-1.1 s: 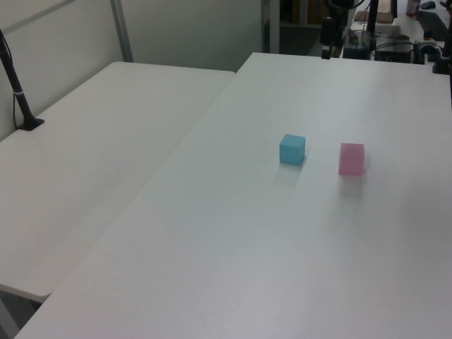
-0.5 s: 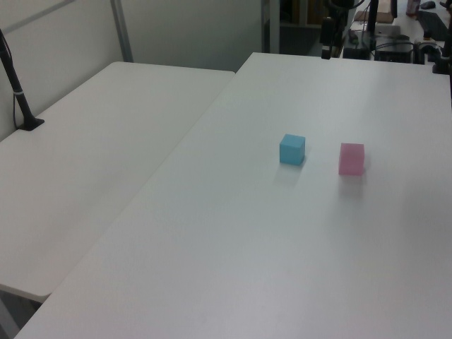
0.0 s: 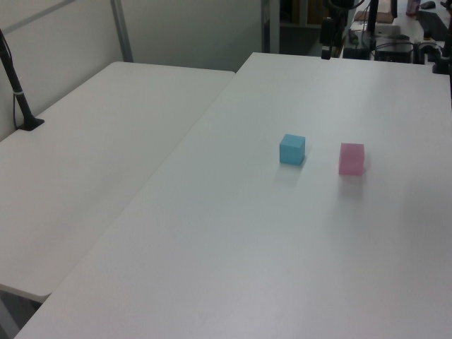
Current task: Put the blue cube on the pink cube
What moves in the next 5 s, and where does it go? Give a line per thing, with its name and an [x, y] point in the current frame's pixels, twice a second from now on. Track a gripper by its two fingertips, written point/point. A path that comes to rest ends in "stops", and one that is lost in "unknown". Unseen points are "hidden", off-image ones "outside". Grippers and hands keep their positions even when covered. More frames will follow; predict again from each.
blue cube: [292, 150] [292, 150] [292, 150] [292, 150] [292, 150] [292, 150] [292, 150] [292, 150] [292, 150] [289, 119] [321, 98]
gripper: [336, 48]/[326, 60] [322, 60]/[312, 72] [306, 95]/[298, 110] [299, 117]/[292, 133] [301, 133]/[294, 150] [301, 136]/[294, 153] [299, 137]/[292, 154] [297, 140]/[290, 157] [296, 147]/[292, 158] [294, 117]/[289, 126] [330, 90]/[327, 99]

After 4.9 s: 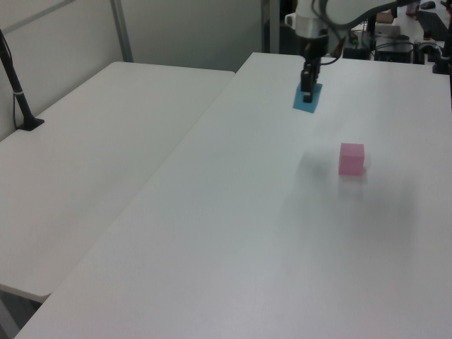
blue cube: [307, 97] [358, 101] [364, 117] [354, 137] [353, 139] [352, 143] stops
gripper: [313, 93]/[309, 103] [363, 96]/[362, 105] [367, 115]/[367, 125] [357, 135]/[357, 145] [357, 134]/[357, 144] [355, 131]/[354, 144] [354, 128]/[353, 144] [349, 91]/[345, 106] [359, 42]/[353, 54] [354, 39]/[346, 51] [346, 36]/[337, 47]

